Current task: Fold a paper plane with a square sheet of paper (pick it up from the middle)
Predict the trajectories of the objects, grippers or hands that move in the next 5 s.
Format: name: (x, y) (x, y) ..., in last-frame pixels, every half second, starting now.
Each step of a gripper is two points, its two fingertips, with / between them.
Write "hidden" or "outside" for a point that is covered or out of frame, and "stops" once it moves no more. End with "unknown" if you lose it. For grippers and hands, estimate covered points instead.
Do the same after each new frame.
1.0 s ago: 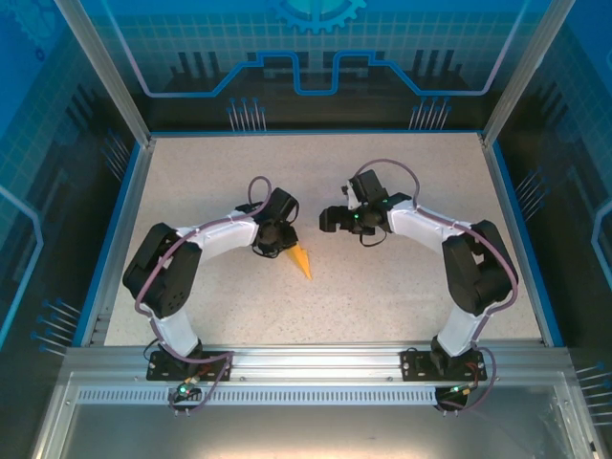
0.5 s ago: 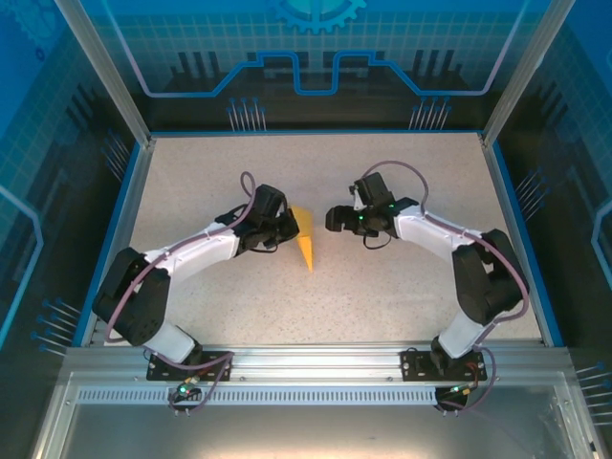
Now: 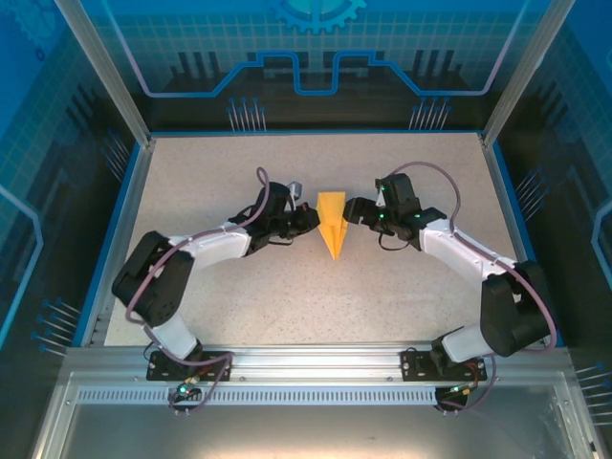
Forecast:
yellow paper plane: (332, 218) (325, 234) (321, 241) (319, 241) (319, 241) (316, 239) (314, 238) (314, 238) (314, 238) (315, 237) (314, 213)
robot's left gripper: (319, 220)/(319, 220) (313, 240)/(313, 239) (307, 243)/(307, 243) (306, 244)/(307, 243) (306, 243)/(307, 243) (302, 242)/(304, 241) (282, 239)/(287, 235) (275, 239)/(280, 235) stops
robot's right gripper: (348, 212)/(371, 219) (340, 231)/(356, 235) (320, 245)/(332, 246) (317, 248)/(329, 248) (312, 255)/(325, 254) (318, 254)/(325, 253) (314, 254)/(319, 253) (317, 256)/(323, 254) (316, 256)/(322, 256) (318, 255)/(322, 254) (319, 227)/(320, 227)

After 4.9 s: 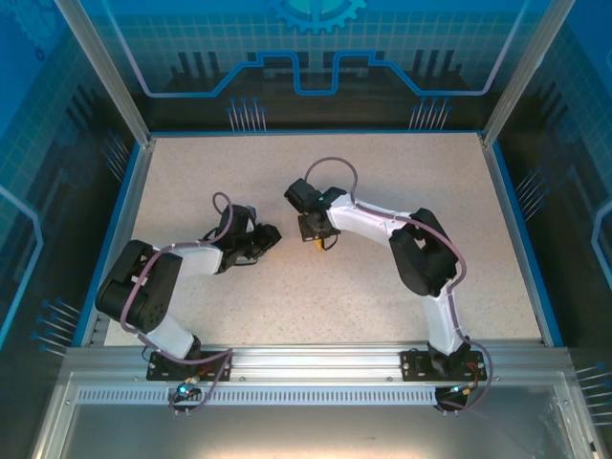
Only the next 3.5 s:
robot's left gripper: (274, 241)/(279, 236) (272, 243)/(278, 238) (267, 241)/(274, 236) (232, 218)/(252, 209) (176, 223)/(208, 207) (177, 232)/(210, 224) (193, 219)/(225, 217) (197, 215)/(228, 213)
robot's right gripper: (318, 232)/(319, 232) (319, 224)/(323, 224) (316, 223)/(324, 222) (330, 185)/(356, 185) (417, 199)/(452, 208) (425, 224)/(459, 232) (408, 214)/(442, 215) (402, 217)/(435, 216)

